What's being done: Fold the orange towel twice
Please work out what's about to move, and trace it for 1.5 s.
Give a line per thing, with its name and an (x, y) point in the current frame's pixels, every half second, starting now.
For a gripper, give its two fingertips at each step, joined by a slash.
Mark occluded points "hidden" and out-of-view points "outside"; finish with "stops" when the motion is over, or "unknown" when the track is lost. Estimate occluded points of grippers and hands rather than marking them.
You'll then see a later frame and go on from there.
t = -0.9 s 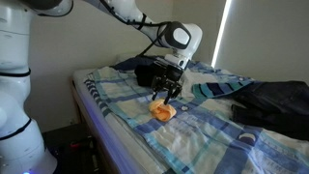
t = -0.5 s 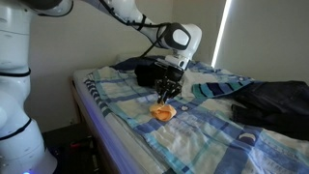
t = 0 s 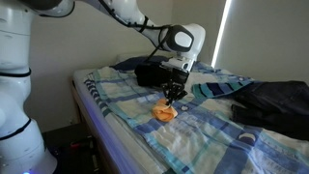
gripper: (168, 107)/(169, 107) (172, 117)/(173, 117) (171, 118)/(172, 118) (170, 113)/(177, 115)

